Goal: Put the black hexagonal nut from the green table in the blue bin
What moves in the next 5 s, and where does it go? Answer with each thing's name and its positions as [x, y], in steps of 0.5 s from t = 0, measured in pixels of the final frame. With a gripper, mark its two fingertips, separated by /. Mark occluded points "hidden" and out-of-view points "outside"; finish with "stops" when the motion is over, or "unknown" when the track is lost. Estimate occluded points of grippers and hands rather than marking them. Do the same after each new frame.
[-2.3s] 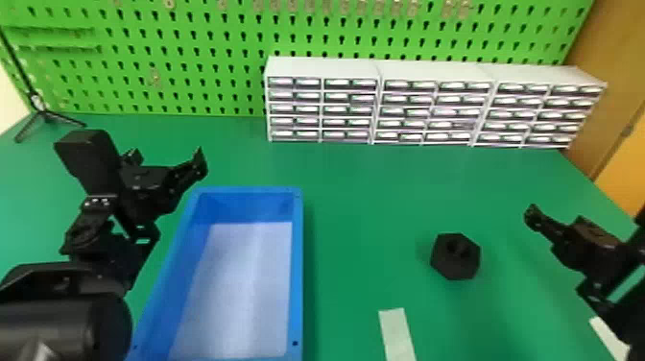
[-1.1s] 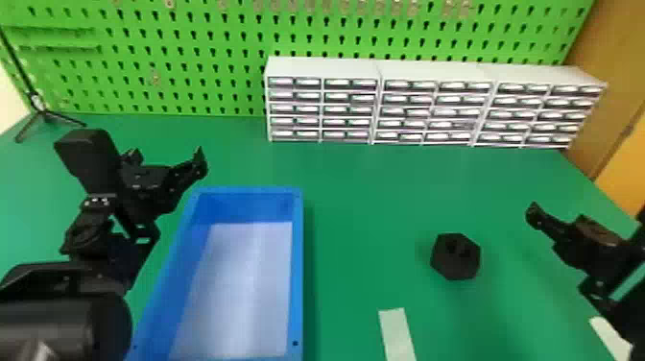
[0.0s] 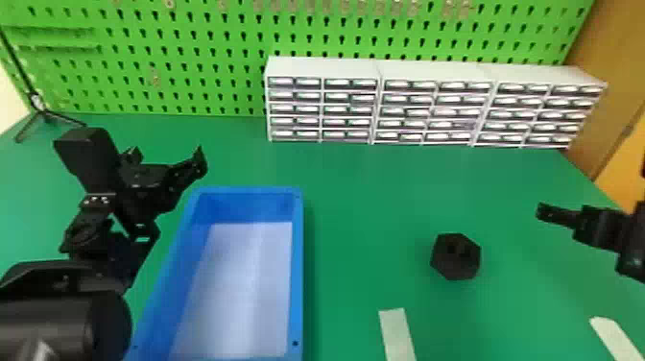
robot's left gripper: [143, 150]/[200, 149] [143, 150]/[200, 150] [144, 150]/[201, 149] [145, 149]/[202, 148] [146, 149]/[203, 149] [148, 149]/[204, 149] [151, 150]/[207, 150] [153, 150]/[208, 151] stops
robot's right gripper: [539, 209]/[588, 219] [523, 228]/[574, 234] [526, 216]/[580, 220] [514, 219]/[567, 224] [510, 223]/[562, 228] [492, 228]/[542, 230] [474, 233]/[521, 232] [463, 246]/[509, 245] [455, 249]/[499, 245] [443, 247]/[485, 242] [431, 250]/[471, 245]

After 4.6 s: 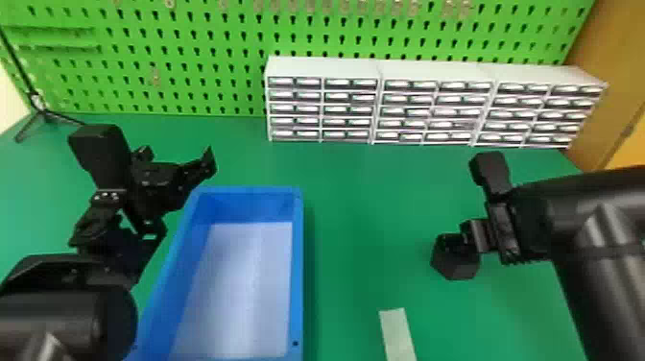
black hexagonal nut: [456, 256] [456, 256] [456, 256] [456, 256] [456, 256] [456, 256] [456, 256] [456, 258] [458, 254] [460, 250] [463, 245]
robot's right gripper: [441, 247]/[482, 242] [428, 251]/[469, 246] [427, 253]/[467, 248] [428, 251]/[467, 246] [424, 252]/[463, 247] [420, 252]/[458, 247] [418, 256]/[456, 251] [419, 258]/[454, 253] [427, 257]/[439, 255] [427, 258]/[439, 256] [439, 247]/[449, 245]

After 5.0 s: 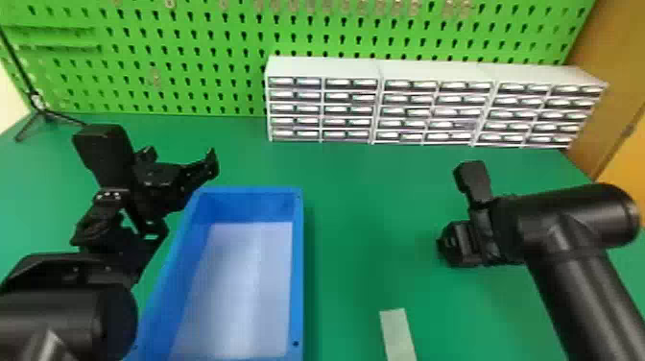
black hexagonal nut: [463, 245] [487, 208] [476, 168] [448, 137] [419, 105] [365, 114] [316, 141] [279, 163] [261, 175] [235, 231] [233, 285]
robot's right gripper: [439, 247]/[449, 245] [465, 211]/[476, 210] [456, 164]/[467, 162] [436, 121]/[448, 119] [397, 105]/[409, 101] [342, 121]/[352, 115] [293, 152]/[303, 146] [254, 179]/[263, 171] [235, 193]/[244, 184] [231, 204]/[253, 182] [237, 202]/[262, 179]

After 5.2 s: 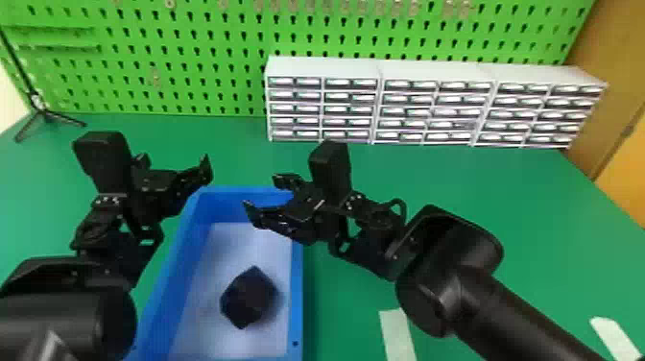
black hexagonal nut: [249, 297] [257, 308] stops
robot's left gripper: [152, 157]/[206, 158] [150, 158]/[205, 159] [149, 158]/[204, 159] [146, 159]/[201, 159] [142, 160]/[196, 159] [134, 163]/[189, 159] [130, 167]/[184, 161] [129, 167]/[183, 161] [130, 167]/[184, 161] stops
robot's right gripper: [244, 202]/[270, 180] [301, 181]/[327, 165] [358, 161]/[388, 150] [430, 152]/[464, 149] [496, 165]/[533, 169] [552, 194]/[594, 202] [568, 226]/[603, 241] [551, 222]/[585, 235] [518, 212]/[548, 223] [503, 207]/[531, 217] [495, 204]/[524, 213]

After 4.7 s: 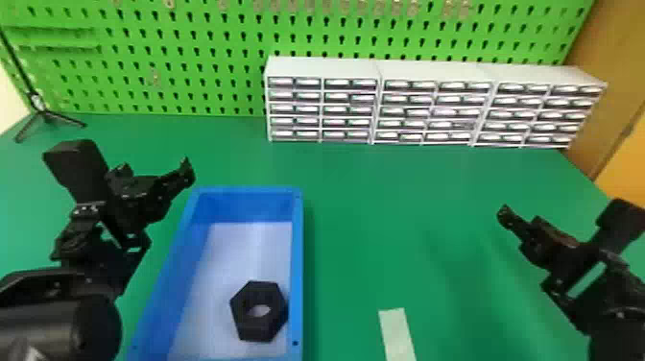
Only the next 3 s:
robot's right gripper: [502, 207]/[531, 217] [491, 201]/[520, 209] [492, 200]/[521, 208] [491, 202]/[520, 211] [491, 202]/[521, 210] [493, 200]/[523, 207] [496, 195]/[528, 201]

